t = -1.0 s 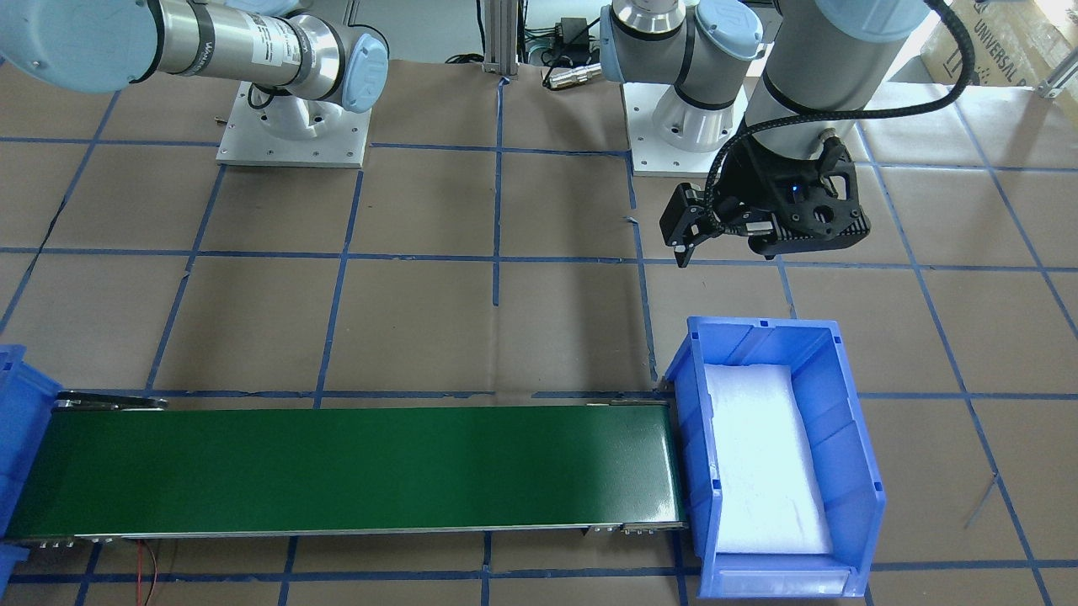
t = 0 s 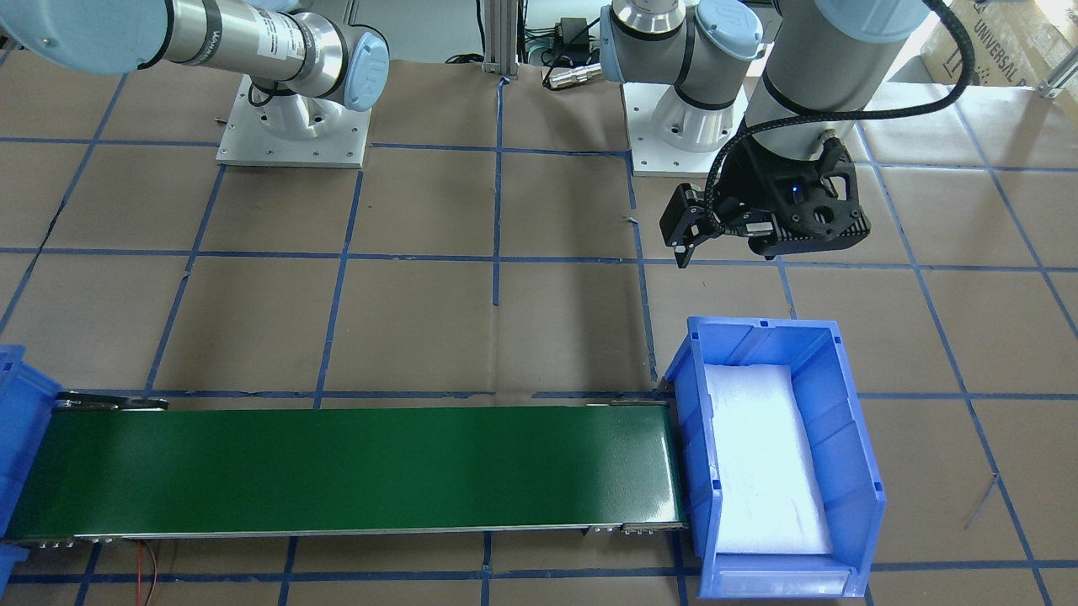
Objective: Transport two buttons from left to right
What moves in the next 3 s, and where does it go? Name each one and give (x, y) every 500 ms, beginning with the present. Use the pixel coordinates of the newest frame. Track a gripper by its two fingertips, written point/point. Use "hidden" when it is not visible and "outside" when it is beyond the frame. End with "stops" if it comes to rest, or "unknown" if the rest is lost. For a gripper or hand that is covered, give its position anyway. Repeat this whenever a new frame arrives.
robot's right gripper: outside outside (146, 397)/(44, 416) (264, 270)/(170, 287) (310, 220)/(223, 231) (323, 252)/(232, 257) (359, 254)/(267, 263)

